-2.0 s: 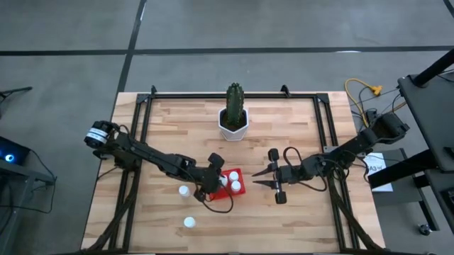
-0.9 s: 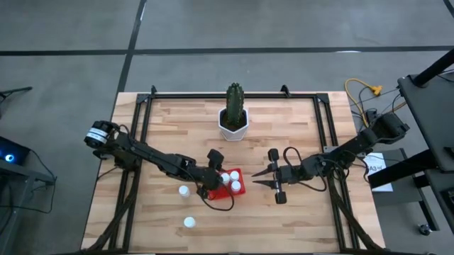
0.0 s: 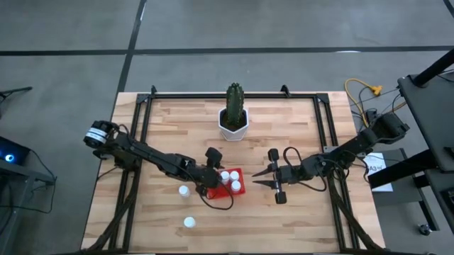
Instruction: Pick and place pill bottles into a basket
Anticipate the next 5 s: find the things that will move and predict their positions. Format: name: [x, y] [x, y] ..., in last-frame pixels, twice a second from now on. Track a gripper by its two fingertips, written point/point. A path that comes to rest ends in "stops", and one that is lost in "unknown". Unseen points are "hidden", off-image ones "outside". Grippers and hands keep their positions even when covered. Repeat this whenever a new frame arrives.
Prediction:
robot's left gripper: [225, 168]/[222, 176] [220, 168]/[217, 176] [204, 165]/[200, 173] [194, 163]/[191, 172] stops
robot's right gripper: [252, 181]/[252, 177] [252, 181]/[252, 177] [252, 181]/[252, 177] [252, 181]/[252, 177] [252, 181]/[252, 177] [252, 181]/[252, 177] [252, 180]/[252, 177] [257, 173]/[257, 173] [270, 159]/[270, 159] [270, 151]/[270, 151] [278, 153]/[278, 153]

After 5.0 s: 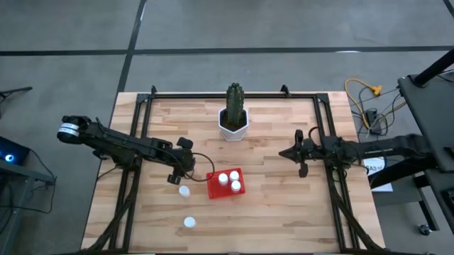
white pill bottle: hidden hidden hidden hidden [197, 167] [200, 175] [207, 178] [213, 181] hidden hidden hidden
robot's left gripper: [194, 161]/[191, 169] [194, 161]/[191, 169] [194, 161]/[192, 169] [193, 162]/[191, 168] [198, 162]/[195, 169] [201, 171]/[197, 177] [210, 176]/[205, 181] [215, 175]/[211, 180] stops

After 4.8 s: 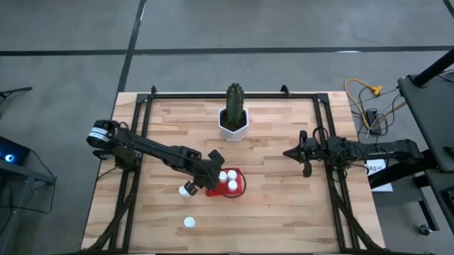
robot's left gripper: [216, 176]/[212, 181] [218, 171]/[213, 178] [219, 169]/[214, 176] [221, 167]/[216, 175] [217, 172]/[212, 180] [203, 184]/[196, 191] [194, 187]/[187, 194] [191, 189]/[185, 197] [190, 189]/[184, 196] stops

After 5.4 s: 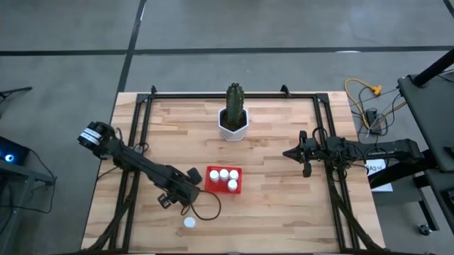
robot's left gripper: [190, 191]/[183, 197] [191, 191]/[184, 197] [190, 192]/[184, 196] [198, 192]/[193, 197] [207, 188]/[203, 195] [209, 188]/[206, 195] [207, 186]/[205, 194] [205, 185]/[203, 192] [204, 185]/[202, 192] [202, 182]/[199, 190] [200, 182]/[197, 190]

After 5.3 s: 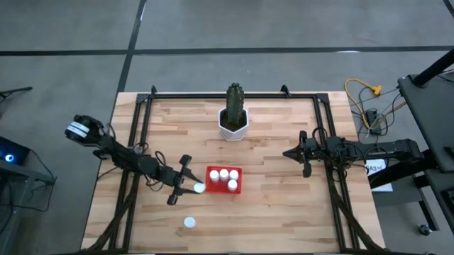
white pill bottle: [199, 188] [202, 188] [204, 187] [207, 186] [210, 186] [211, 187] stops
robot's left gripper: [202, 184]/[199, 191] [204, 186]/[202, 194] [207, 184]/[204, 192] [211, 184]/[208, 191] [214, 182]/[212, 189] stops

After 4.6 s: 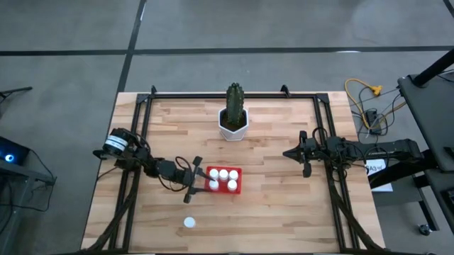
robot's left gripper: [215, 181]/[213, 190] [214, 181]/[212, 189] [204, 180]/[201, 190] [199, 188]/[195, 197] [194, 190]/[188, 200] [190, 205]/[179, 214] [192, 216]/[180, 225] [196, 219]/[184, 228] [196, 220]/[185, 228] [198, 221]/[186, 229] [197, 223]/[189, 229]

